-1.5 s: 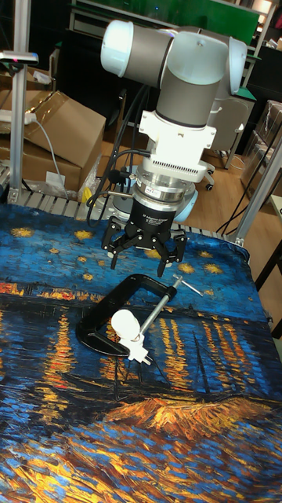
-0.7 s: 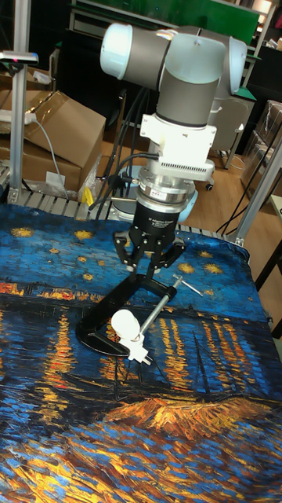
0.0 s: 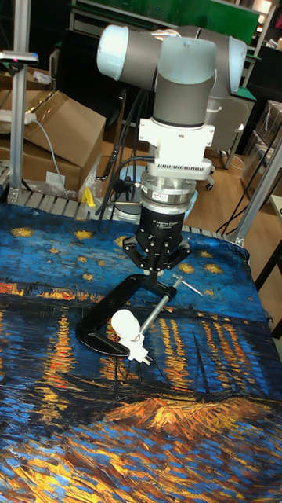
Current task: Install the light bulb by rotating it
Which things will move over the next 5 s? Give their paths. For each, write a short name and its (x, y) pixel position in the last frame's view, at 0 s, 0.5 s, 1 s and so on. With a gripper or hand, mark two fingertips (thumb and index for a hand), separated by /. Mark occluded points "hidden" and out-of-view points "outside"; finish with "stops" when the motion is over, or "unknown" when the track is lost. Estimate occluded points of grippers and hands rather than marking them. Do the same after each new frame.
black two-finger gripper: (150, 286)/(154, 286) (150, 285)/(153, 286) (149, 285)/(153, 285) (153, 286)/(156, 286) (157, 287)/(161, 287) (158, 285)/(162, 285) (158, 282)/(161, 281) (148, 286)/(160, 279) (128, 298)/(156, 279) (120, 303)/(151, 279) (113, 311)/(146, 283)

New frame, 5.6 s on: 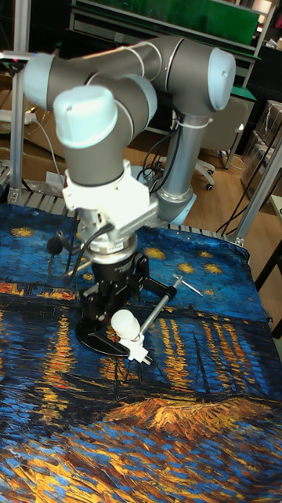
black two-finger gripper: (103, 333)/(135, 302) (107, 336)/(134, 305) (110, 339)/(134, 308) (114, 342)/(133, 311) (120, 340)/(136, 313) (121, 339)/(137, 313) (120, 338)/(137, 313) (120, 337)/(138, 314) (119, 335)/(139, 315) stops

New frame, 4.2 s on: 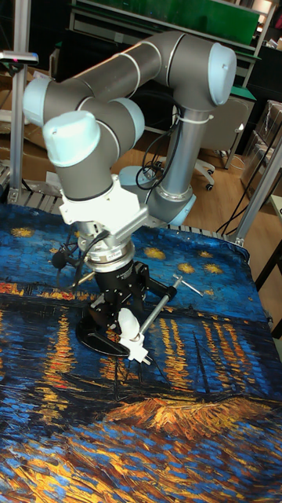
white plug-in bulb socket: (135, 349) (135, 349) (135, 349) (135, 349) (135, 349) (135, 349) (135, 349) (135, 349) (135, 349) (133, 352) (131, 354)
black two-finger gripper: (119, 335)/(139, 316) (119, 335)/(139, 317) (119, 335)/(138, 318) (119, 335)/(138, 319) (118, 334)/(138, 319) (118, 334)/(137, 319) (118, 334)/(137, 319) (118, 334)/(137, 319) (118, 334)/(137, 319) (115, 335)/(136, 321) (113, 336)/(135, 323)

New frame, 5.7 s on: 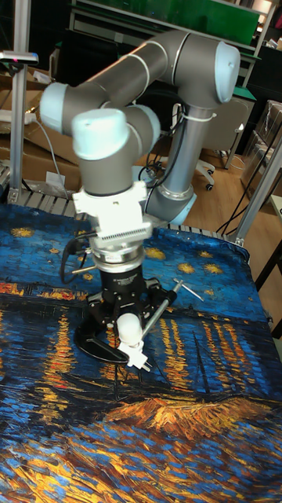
white light bulb: (130, 330) (133, 326) (135, 323) (139, 323) (141, 325) (140, 324) (139, 323) (139, 323) (140, 325) stops
black two-finger gripper: (117, 335)/(143, 328) (120, 329)/(146, 327) (122, 324)/(149, 327) (126, 324)/(153, 328) (129, 325)/(155, 330) (128, 323)/(155, 328) (127, 321)/(154, 326) (127, 321)/(153, 326) (127, 322)/(154, 327) stops

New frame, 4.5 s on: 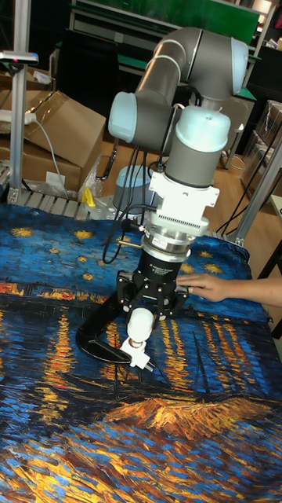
white light bulb: (140, 326) (139, 326) (138, 326) (137, 326) (138, 329) (140, 331) (140, 332) (141, 332) (141, 332) (145, 331) (148, 333)
white plug-in bulb socket: (136, 354) (136, 354) (135, 355) (134, 355) (136, 356) (138, 357) (138, 357) (139, 357) (139, 358) (142, 357) (147, 360)
black C-clamp: (127, 319) (127, 319) (126, 319) (126, 320) (127, 320) (128, 320) (128, 320) (129, 320) (129, 320) (131, 320) (133, 322)
black two-finger gripper: (127, 324)/(154, 329) (126, 324)/(153, 329) (126, 324)/(152, 329) (125, 324)/(152, 328) (126, 327)/(153, 331) (127, 330)/(154, 334) (127, 330)/(155, 335) (128, 330)/(155, 335) (128, 330)/(155, 336) (132, 328)/(158, 334) (135, 330)/(162, 336)

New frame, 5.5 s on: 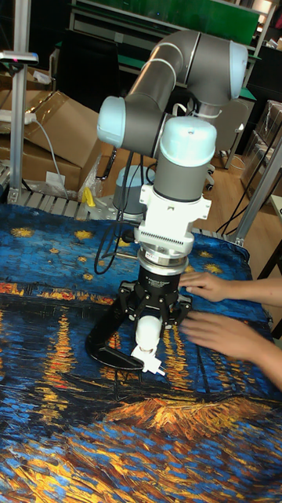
white plug-in bulb socket: (147, 360) (145, 360) (143, 359) (142, 358) (142, 357) (139, 358) stops
black two-finger gripper: (135, 330)/(161, 337) (134, 330)/(160, 338) (134, 331)/(159, 339) (134, 328)/(160, 335) (135, 323)/(162, 327) (132, 321)/(162, 325) (131, 317)/(159, 315) (131, 312)/(156, 305) (133, 317)/(154, 305) (137, 325)/(152, 307) (141, 332)/(150, 309)
hand on the right: (186, 290)/(175, 284) (181, 296)/(171, 287) (176, 303)/(168, 290) (174, 307)/(165, 291) (174, 305)/(164, 291) (174, 308)/(163, 292) stops
hand on the left: (205, 318)/(187, 314) (198, 319)/(180, 315) (191, 320)/(173, 316) (187, 320)/(168, 316) (185, 319)/(166, 316) (182, 319)/(163, 316) (182, 318)/(162, 315) stops

